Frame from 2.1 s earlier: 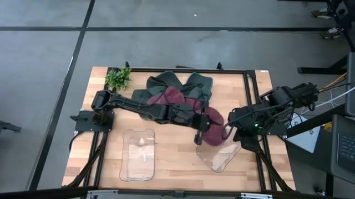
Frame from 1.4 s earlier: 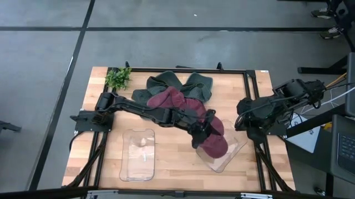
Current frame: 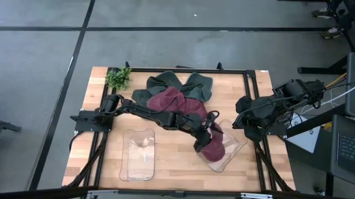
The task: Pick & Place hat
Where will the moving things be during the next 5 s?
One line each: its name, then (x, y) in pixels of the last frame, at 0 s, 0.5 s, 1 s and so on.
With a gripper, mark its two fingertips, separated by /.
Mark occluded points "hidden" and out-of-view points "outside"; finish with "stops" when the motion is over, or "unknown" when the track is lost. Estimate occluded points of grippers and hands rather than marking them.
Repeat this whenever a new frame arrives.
maroon cap: (212, 142) (211, 140) (214, 140) (214, 140) (216, 139) (219, 138) (222, 139) (223, 140) (221, 140) stops
robot's left gripper: (223, 134)/(219, 142) (222, 132)/(219, 141) (224, 129)/(222, 138) (223, 126)/(222, 136) (223, 123)/(222, 133) (223, 124)/(222, 133) (223, 124)/(222, 133) (222, 123)/(221, 133) (221, 122)/(221, 132) (204, 117)/(205, 127) (183, 119)/(185, 128)
robot's right gripper: (233, 128)/(233, 126) (233, 128)/(233, 126) (237, 138)/(237, 136) (227, 145)/(230, 137) (222, 140)/(225, 131) (223, 138)/(225, 132) (229, 140)/(230, 139) (229, 140)/(229, 137) (229, 143)/(230, 137) (227, 142)/(228, 136) (225, 139)/(227, 132)

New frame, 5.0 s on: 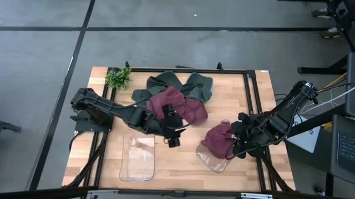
maroon cap: (166, 102) (166, 102) (166, 102) (166, 102) (166, 102) (166, 103) (166, 103) (169, 97) (171, 87) (174, 85) (177, 96)
robot's left gripper: (183, 119)/(185, 128) (171, 110)/(176, 118) (174, 100)/(177, 107) (179, 95)/(181, 103) (178, 96)/(179, 103) (177, 95)/(178, 99) (177, 97)/(178, 97) (178, 91)/(178, 91) (176, 76)/(176, 76) (177, 69)/(177, 69) (181, 82)/(181, 82)
robot's right gripper: (225, 139)/(227, 132) (222, 135)/(222, 128) (215, 125)/(216, 118) (214, 123)/(216, 117) (214, 122)/(216, 116) (214, 122)/(216, 116) (214, 122)/(216, 116) (213, 123)/(215, 117) (210, 121)/(213, 116) (209, 117)/(211, 111) (210, 114)/(212, 109)

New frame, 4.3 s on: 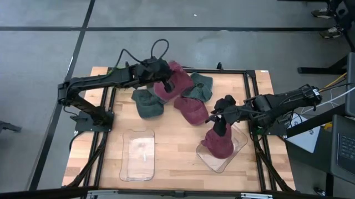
maroon cap: (172, 81) (176, 92) (180, 102) (183, 113) (179, 121) (180, 121) (180, 120) (184, 121) (182, 120) (181, 122) (184, 123)
robot's left gripper: (175, 71)/(175, 71) (180, 75)/(180, 75) (181, 94)/(181, 94) (181, 107)/(181, 108) (180, 114)/(180, 114) (179, 114)/(179, 114) (179, 112)/(179, 112) (183, 113)/(183, 113) (184, 114)/(184, 114) stops
robot's right gripper: (209, 118)/(211, 113) (209, 114)/(211, 108) (212, 113)/(214, 108) (209, 121)/(209, 116) (208, 121)/(208, 116) (205, 120)/(204, 115) (204, 120)/(203, 116) (197, 123)/(196, 118) (189, 127)/(189, 122) (189, 123)/(189, 122) (190, 123)/(190, 122)

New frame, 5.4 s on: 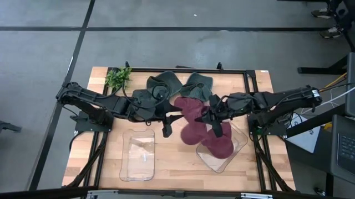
maroon cap: (195, 125) (207, 134) (217, 141) (226, 145) (230, 147) (226, 145) (222, 144) stops
robot's right gripper: (195, 120)/(195, 120) (204, 121)/(204, 121) (221, 139)/(221, 139) (234, 147)/(234, 147) (237, 148)/(237, 148) (235, 147)/(234, 147) (231, 146)/(231, 145) (229, 142)/(227, 141) (226, 139)/(225, 137) (228, 142)/(225, 139) (226, 139)/(221, 132)

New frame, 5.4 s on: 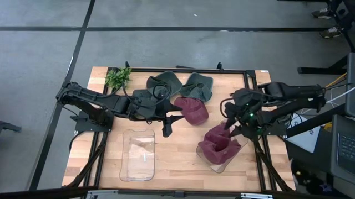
robot's left gripper: (183, 109)/(184, 115) (183, 108)/(184, 115) (183, 109)/(184, 115) (183, 109)/(184, 115) (183, 109)/(184, 115) (183, 109)/(184, 115) (183, 108)/(185, 115) (183, 109)/(185, 115) (183, 108)/(185, 114) (183, 107)/(184, 113) (175, 120)/(173, 127)
robot's right gripper: (229, 138)/(225, 130) (245, 147)/(242, 139) (239, 151)/(236, 142) (234, 147)/(233, 146) (241, 145)/(241, 145) (242, 139)/(241, 139) (236, 130)/(236, 130) (236, 135)/(236, 134) (238, 137)/(237, 130) (231, 137)/(229, 128) (224, 133)/(223, 123)

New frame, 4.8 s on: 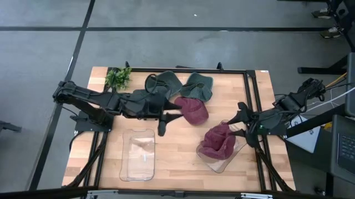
robot's left gripper: (182, 110)/(183, 116) (154, 110)/(152, 117) (132, 105)/(129, 112) (121, 103)/(119, 109) (125, 106)/(123, 112) (135, 112)/(133, 117) (139, 122)/(137, 126) stops
robot's right gripper: (228, 134)/(226, 125) (219, 130)/(218, 120) (208, 118)/(209, 108) (202, 111)/(203, 102) (199, 108)/(201, 101) (199, 105)/(202, 98) (202, 105)/(205, 99) (204, 108)/(206, 100) (205, 110)/(206, 102) (197, 109)/(197, 101) (187, 103)/(186, 95)

